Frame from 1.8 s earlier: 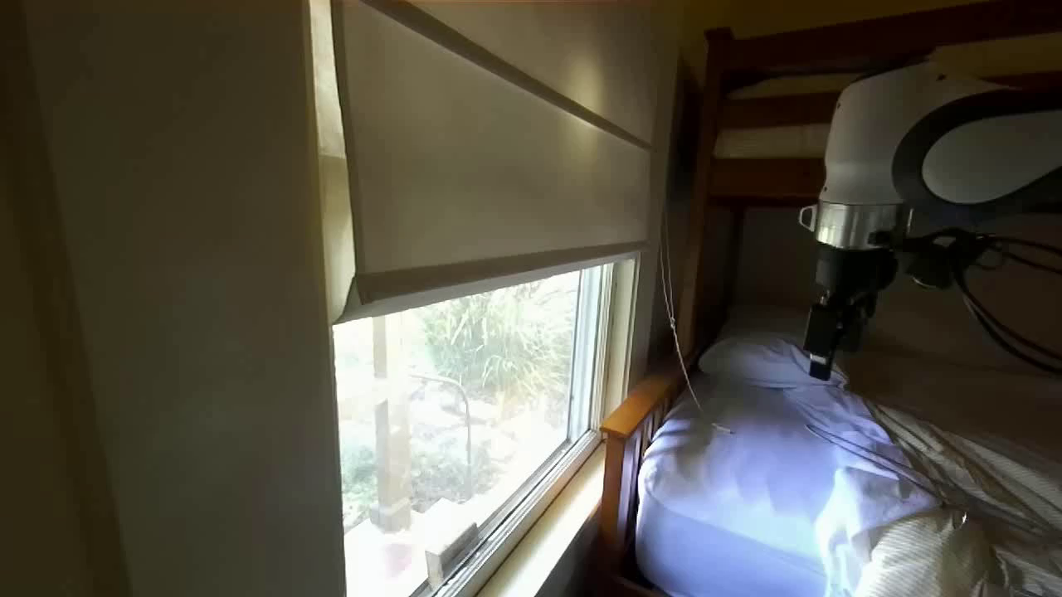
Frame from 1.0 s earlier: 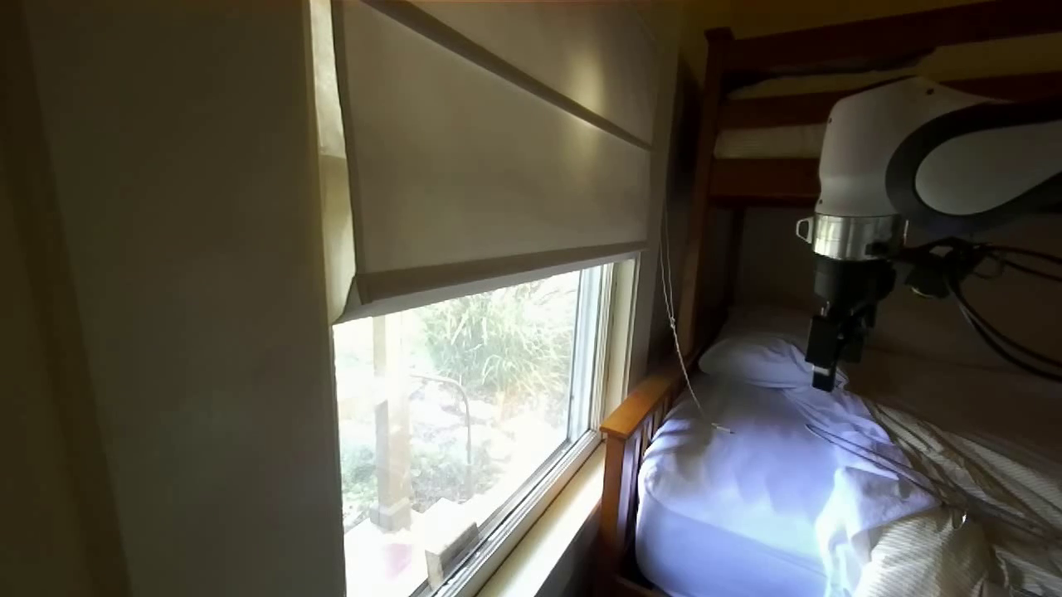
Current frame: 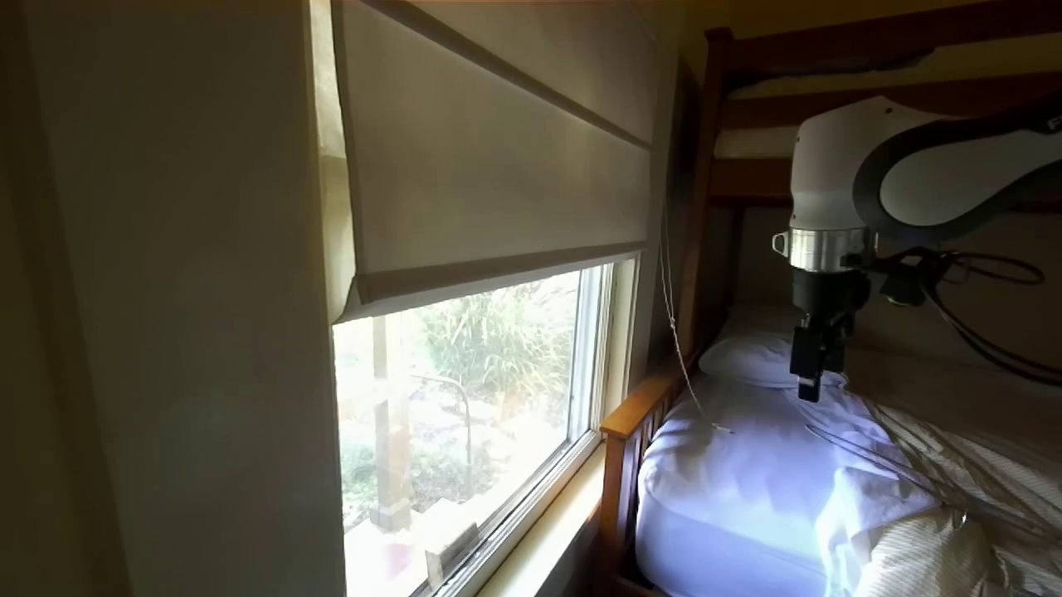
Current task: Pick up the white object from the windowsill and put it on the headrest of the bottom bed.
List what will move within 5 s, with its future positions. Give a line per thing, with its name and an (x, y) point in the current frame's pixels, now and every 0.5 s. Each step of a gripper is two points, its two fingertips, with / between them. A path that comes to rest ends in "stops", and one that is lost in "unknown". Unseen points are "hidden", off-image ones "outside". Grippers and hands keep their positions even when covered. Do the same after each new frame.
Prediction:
gripper: (831, 370)/(807, 397) (831, 370)/(807, 397) (831, 370)/(807, 397) (764, 388)/(749, 420) (678, 449)/(667, 493) (657, 477)/(648, 523) (604, 500)/(585, 544) (564, 574)/outside (583, 589)/outside (561, 574)/outside outside

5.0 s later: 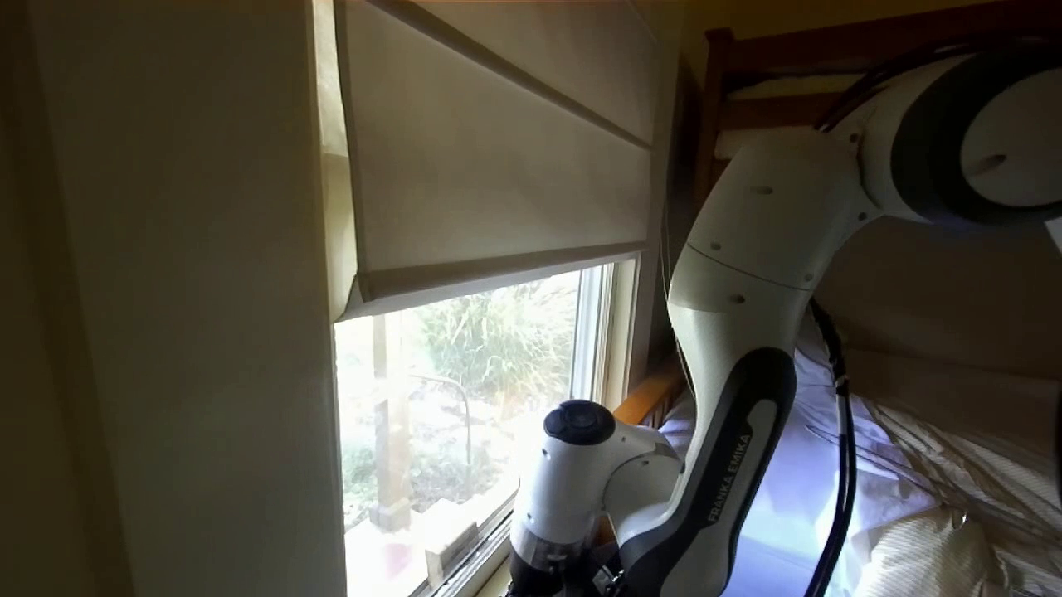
gripper: outside (544, 593)/outside (512, 582)/outside outside outside outside outside outside outside outside outside

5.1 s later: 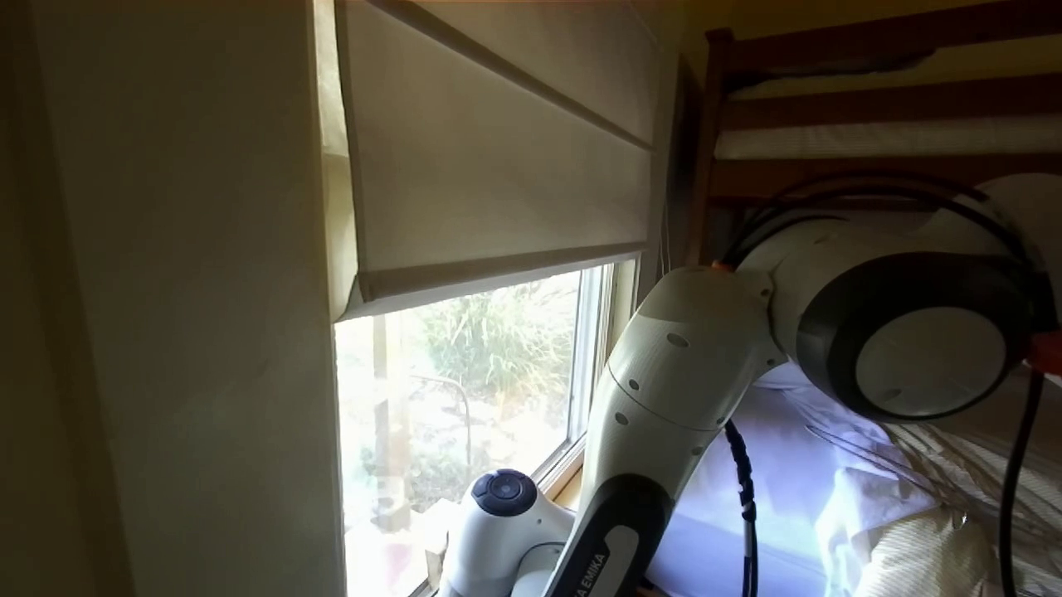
gripper: outside outside outside (603, 594)/outside (665, 563)/(628, 566) (673, 523)/(637, 522) (713, 440)/(679, 429) (724, 415)/(692, 401) (716, 397)/(685, 386) (716, 377)/(686, 374) (702, 372)/(673, 371)

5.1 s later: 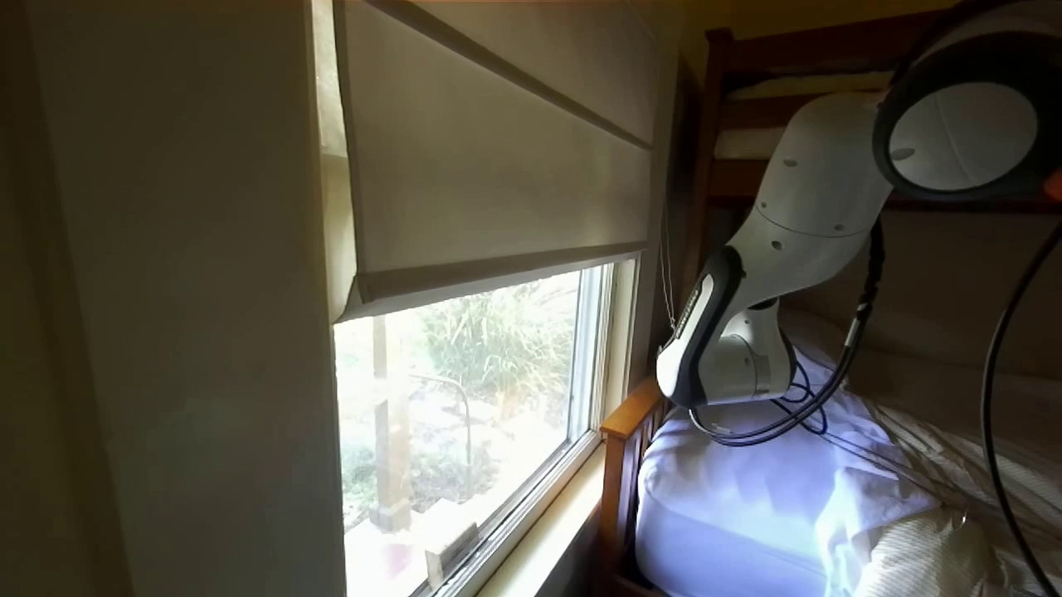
gripper: (696, 369)/(668, 369) (678, 369)/(652, 371) (683, 378)/(657, 381) (685, 380)/(659, 382) (674, 376)/(649, 378) (663, 387)/(638, 387) (663, 388)/(638, 388) (662, 388)/(636, 387) (668, 384)/(633, 384) (681, 373)/(644, 372) (700, 386)/(664, 397)

